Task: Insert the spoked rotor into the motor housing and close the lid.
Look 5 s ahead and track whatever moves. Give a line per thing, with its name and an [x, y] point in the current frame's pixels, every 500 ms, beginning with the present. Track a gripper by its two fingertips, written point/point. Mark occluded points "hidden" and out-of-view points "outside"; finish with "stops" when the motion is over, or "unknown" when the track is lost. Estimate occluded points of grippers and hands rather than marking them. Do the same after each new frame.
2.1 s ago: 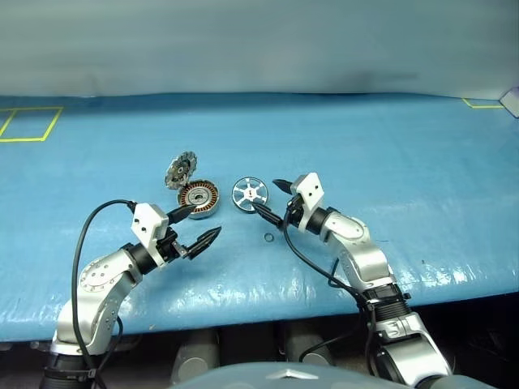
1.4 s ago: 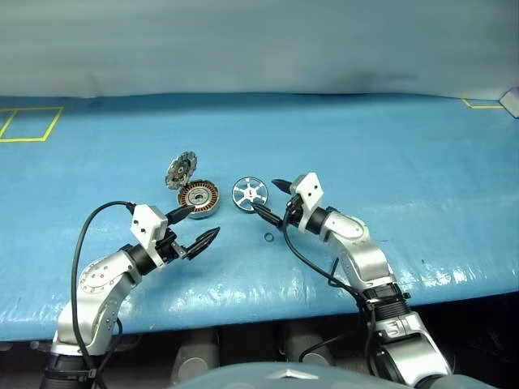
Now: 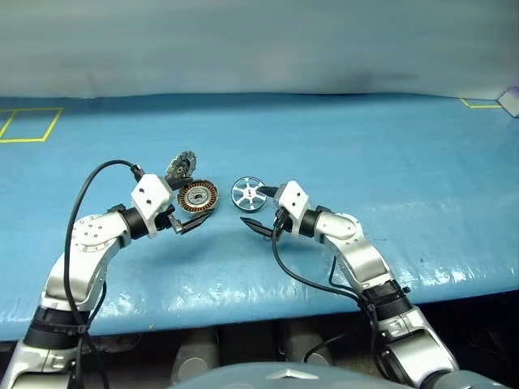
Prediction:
round motor housing: [199, 199] [199, 199] [199, 199] [198, 200] [197, 202] [198, 211] [211, 232] [216, 230] stops
round metal motor lid: [181, 170] [181, 170] [180, 169] [182, 170] [184, 173] [186, 181] [208, 199] [219, 195] [213, 194] stops
small dark ring: [268, 237] [268, 237] [268, 237] [268, 237] [268, 237] [266, 237] [266, 237] [266, 236] [264, 236] [263, 234] [254, 223]
left gripper: [195, 179]/[212, 212] [200, 186]/[208, 220] [201, 193]/[202, 224] [200, 198]/[199, 223] [197, 204]/[196, 220] [196, 212]/[192, 228] [207, 231]/[196, 246] [213, 226]/[200, 248] [212, 225]/[205, 260] [218, 224]/[224, 254] [211, 229]/[222, 255]
right gripper: [240, 217]/[255, 189] [252, 220]/[272, 192] [255, 216]/[275, 189] [258, 212]/[279, 186] [260, 208]/[283, 183] [262, 207]/[285, 181] [265, 210]/[288, 185] [268, 213]/[292, 189] [263, 222]/[286, 198] [256, 238]/[275, 216] [249, 227]/[261, 212]

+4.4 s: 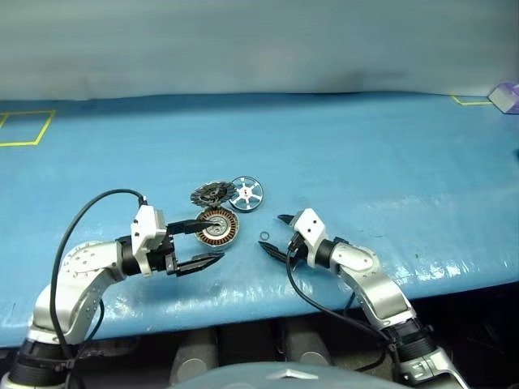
small dark ring: [264, 236] [256, 225] [247, 214] [220, 222] [218, 224] stops
left gripper: [220, 224]/[225, 254] [213, 228]/[223, 255] [206, 232]/[221, 256] [206, 235]/[222, 259] [202, 236]/[220, 259] [199, 236]/[217, 260] [197, 237]/[215, 260] stops
right gripper: [258, 241]/[277, 216] [251, 229]/[264, 212] [243, 218]/[250, 208] [218, 227]/[222, 217] [215, 226]/[220, 218] [214, 226]/[218, 219] [212, 226]/[217, 218] [211, 227]/[216, 219] [211, 227]/[216, 218] [210, 229]/[217, 215] [208, 229]/[216, 212]

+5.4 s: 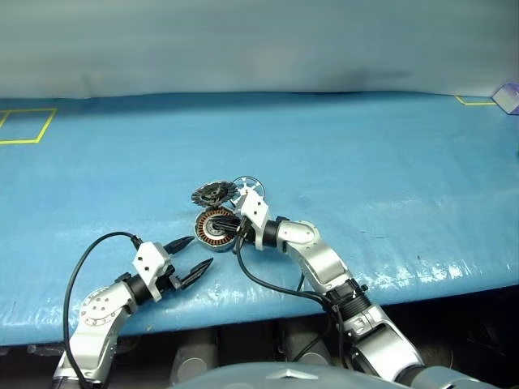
left gripper: [195, 237]/[213, 258] [197, 238]/[215, 259] [196, 240]/[214, 260] [197, 241]/[215, 261] [198, 241]/[216, 261] [195, 245]/[214, 265] [184, 244]/[203, 265] [185, 242]/[204, 263] stops
right gripper: [210, 221]/[211, 218] [211, 220]/[213, 217] [210, 222]/[212, 219] [210, 224]/[212, 221] [215, 213]/[216, 210] [238, 203]/[239, 200] [236, 199]/[238, 196] [213, 222]/[215, 218] [213, 218]/[216, 215] [225, 208]/[227, 205] [239, 204]/[241, 199]

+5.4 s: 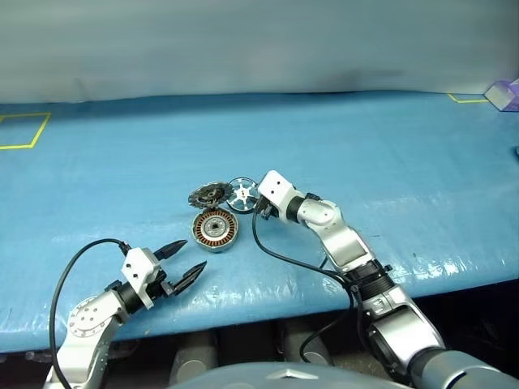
spoked rotor: [242, 195] [242, 195] [242, 197] [233, 208] [225, 219] [220, 216] [218, 216] [217, 216] stops
right gripper: [250, 202]/[253, 196] [249, 201]/[253, 196] [250, 202]/[253, 198] [242, 213]/[244, 209] [234, 224]/[235, 220] [229, 221]/[231, 217] stops

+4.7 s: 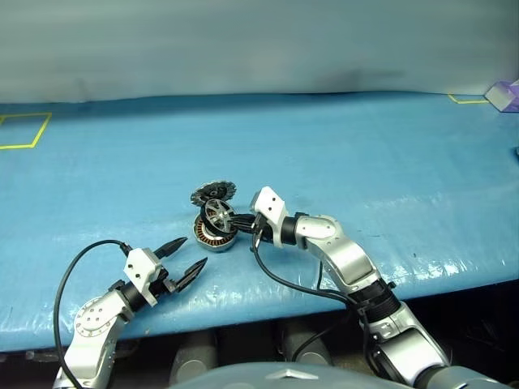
round metal motor lid: [213, 193] [212, 194] [212, 194] [211, 194] [209, 194] [214, 220] [217, 224] [217, 224] [217, 224] [213, 224] [210, 224]
spoked rotor: [218, 217] [217, 222] [215, 227] [215, 227] [214, 227] [214, 227] hidden hidden hidden hidden hidden
right gripper: [227, 222]/[229, 218] [227, 222]/[230, 215] [228, 223]/[231, 212] [216, 196]/[219, 190] [204, 165]/[206, 162] [207, 206]/[208, 203] [211, 208]/[212, 205] [207, 222]/[217, 204] [204, 234]/[220, 203] [200, 229]/[214, 205] [197, 231]/[210, 207]

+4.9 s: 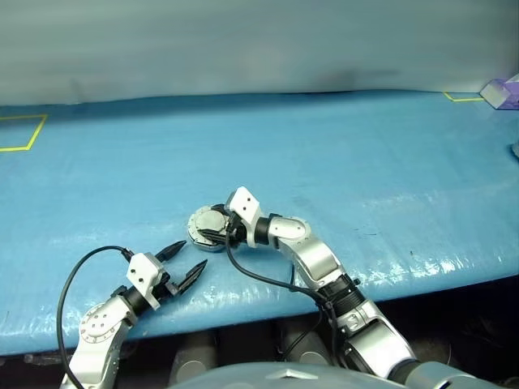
round motor housing: [210, 229] [208, 229] [208, 228] [209, 227] [211, 227] [212, 226] [213, 226] [214, 226] [213, 224] [210, 222] [218, 197]
round metal motor lid: [211, 224] [209, 224] [208, 224] [210, 224] [211, 224] [212, 224] [213, 224] [214, 224] [212, 222] [210, 219] [218, 194]
left gripper: [187, 241]/[208, 259] [186, 241]/[207, 260] [182, 235]/[204, 250] [186, 223]/[195, 229] [189, 221]/[193, 224] [192, 223]/[195, 226] [193, 224]/[195, 226] [193, 223]/[196, 225] [191, 222]/[195, 224] [189, 219]/[192, 221] [180, 219]/[189, 219]
right gripper: [197, 231]/[211, 207] [195, 232]/[208, 207] [194, 233]/[206, 208] [194, 232]/[207, 208] [195, 231]/[209, 207] [203, 227]/[222, 201] [219, 218]/[238, 208] [218, 220]/[232, 224] [220, 221]/[230, 228] [223, 218]/[230, 226] [233, 195]/[238, 205]

